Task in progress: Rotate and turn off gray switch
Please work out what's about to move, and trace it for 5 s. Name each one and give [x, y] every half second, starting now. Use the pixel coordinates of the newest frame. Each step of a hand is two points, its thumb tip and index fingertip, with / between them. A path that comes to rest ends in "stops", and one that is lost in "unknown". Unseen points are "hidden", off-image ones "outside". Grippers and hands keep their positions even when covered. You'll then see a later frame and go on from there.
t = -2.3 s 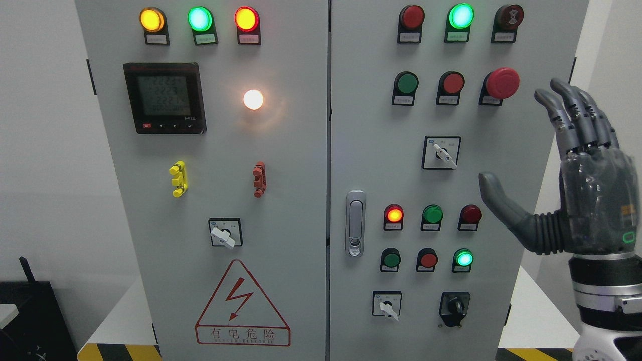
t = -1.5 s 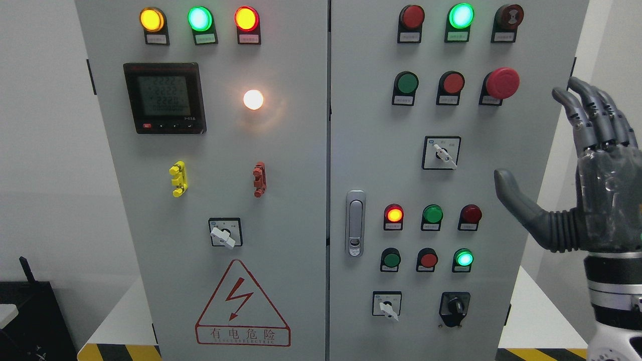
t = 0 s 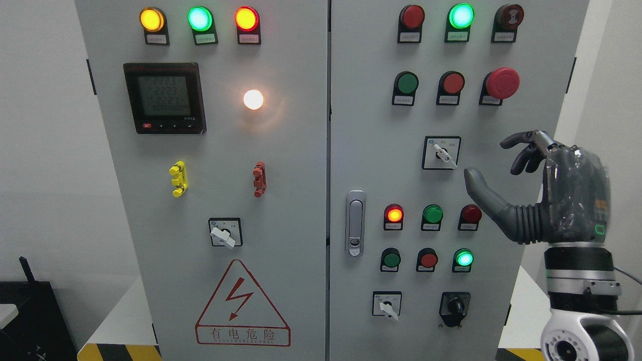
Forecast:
gray five-fingered robot hand: [468, 170]/[503, 144] [448, 173]/[482, 152] [436, 170]/[468, 154] [432, 164]/[462, 154] [430, 162]/[460, 155] [429, 161]/[458, 157] [429, 160]/[457, 157] [429, 158]/[457, 159] [429, 157]/[457, 160] stops

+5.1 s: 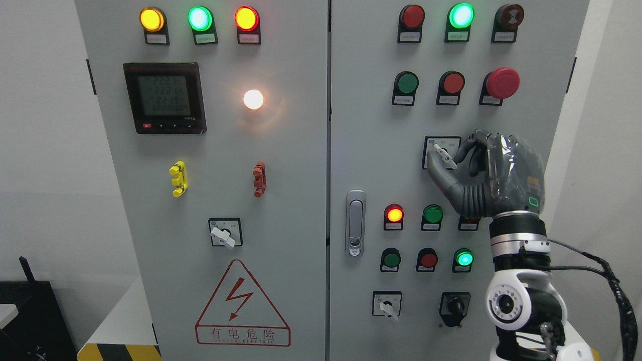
gray five-fingered robot hand: [431, 153]/[455, 160] [431, 153]/[455, 160] [432, 152]/[456, 161] [433, 151]/[456, 162] [433, 150]/[456, 163] [433, 149]/[455, 163] [436, 147]/[455, 164] [439, 144]/[455, 164] [441, 143]/[455, 164] [438, 144]/[456, 164] [434, 147]/[456, 165]

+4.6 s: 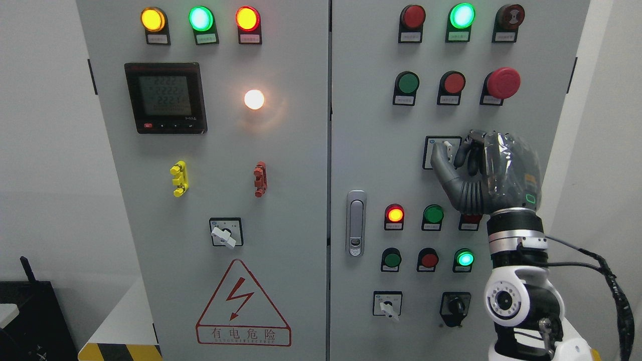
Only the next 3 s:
gray five-fingered robot hand: [437, 144]/[456, 164] [433, 148]/[455, 165] [428, 153]/[453, 167] [435, 161]/[460, 169] [438, 200]/[459, 170] [445, 223]/[480, 166] [451, 227]/[501, 144]

